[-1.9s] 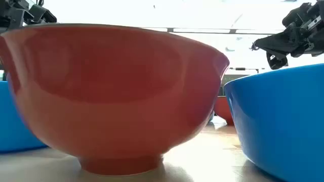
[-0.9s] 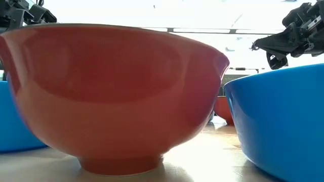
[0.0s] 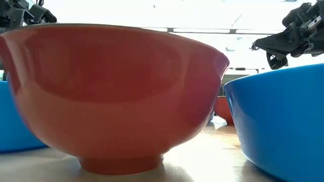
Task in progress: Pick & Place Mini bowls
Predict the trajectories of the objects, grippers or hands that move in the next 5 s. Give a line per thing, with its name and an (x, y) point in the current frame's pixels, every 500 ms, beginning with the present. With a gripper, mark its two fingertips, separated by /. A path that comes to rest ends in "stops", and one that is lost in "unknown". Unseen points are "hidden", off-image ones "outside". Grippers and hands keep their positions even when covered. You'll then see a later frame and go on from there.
robot's right gripper: (254, 46)/(254, 46) (254, 46)/(254, 46) (254, 46)/(254, 46) (254, 46)/(254, 46) (254, 46)/(254, 46) (254, 46)/(254, 46) (251, 46)/(251, 46) (258, 40)/(258, 40) (248, 35)/(248, 35) (282, 67)/(282, 67) (270, 87)/(276, 90)

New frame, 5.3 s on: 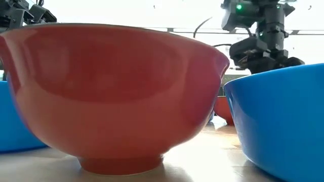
red ceramic bowl: (241, 110) (241, 110) (241, 110) (242, 108) (244, 91) (245, 51) (247, 32) (245, 47) (240, 60) (239, 66) (240, 68)
robot's right gripper: (261, 97)/(271, 100) (257, 103)/(268, 105) (255, 108)/(264, 110) (257, 108)/(258, 108) (259, 89)/(259, 89) (256, 59)/(256, 59) (259, 36)/(259, 36) (257, 48)/(257, 48) (250, 61)/(251, 61) (252, 67)/(252, 68) (253, 69)/(254, 70)

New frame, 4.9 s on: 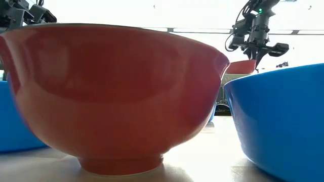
robot's right gripper: (253, 69)/(253, 69) (253, 70)/(257, 70) (253, 63)/(262, 64) (264, 51)/(273, 53) (271, 38)/(276, 42) (311, 46)/(312, 53) outside outside outside outside (283, 78)/(283, 78)

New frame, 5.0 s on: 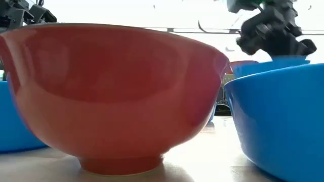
blue plastic bowl: (271, 81) (235, 32) (216, 33) (198, 50) hidden hidden hidden hidden hidden hidden hidden
robot's right gripper: (283, 78)/(283, 78) (239, 38)/(239, 38) (222, 37)/(222, 37) (200, 52)/(200, 52) (205, 64)/(205, 64) (208, 68)/(208, 68) (207, 66)/(211, 68) (207, 52)/(211, 55) (203, 41)/(202, 45) (219, 44)/(213, 50) (225, 83)/(217, 84)

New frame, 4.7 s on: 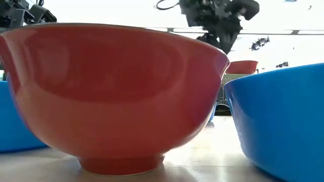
blue plastic bowl: (194, 110) (194, 110) (194, 110) (195, 110) (203, 100) (215, 76) (210, 44) (204, 44) hidden hidden hidden
robot's right gripper: (224, 59)/(216, 64) (221, 93)/(213, 93) (211, 104)/(203, 103) (210, 112)/(203, 111) (212, 108)/(212, 108) (236, 69)/(236, 69) (219, 33)/(219, 33) (207, 42)/(207, 42) (197, 53)/(197, 53) (194, 61)/(194, 61) (195, 61)/(194, 61)

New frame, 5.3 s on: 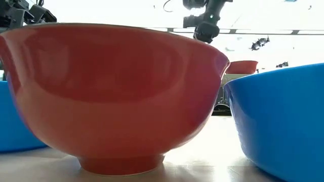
red ceramic bowl: hidden hidden hidden hidden hidden hidden hidden hidden hidden (312, 44) (290, 26)
red ceramic bowl: (112, 95) (112, 95) (112, 95) (112, 95) (112, 95) (112, 95) (112, 95) (111, 95) (105, 95) stops
blue plastic bowl: (301, 122) (301, 122) (301, 122) (301, 122) (301, 122) (301, 122) (301, 122) (300, 122) (295, 121) stops
robot's right gripper: (195, 58)/(195, 58) (206, 39)/(204, 41) (234, 28)/(228, 34) (275, 15)/(268, 25) outside outside outside outside outside outside (291, 38)/(291, 38)

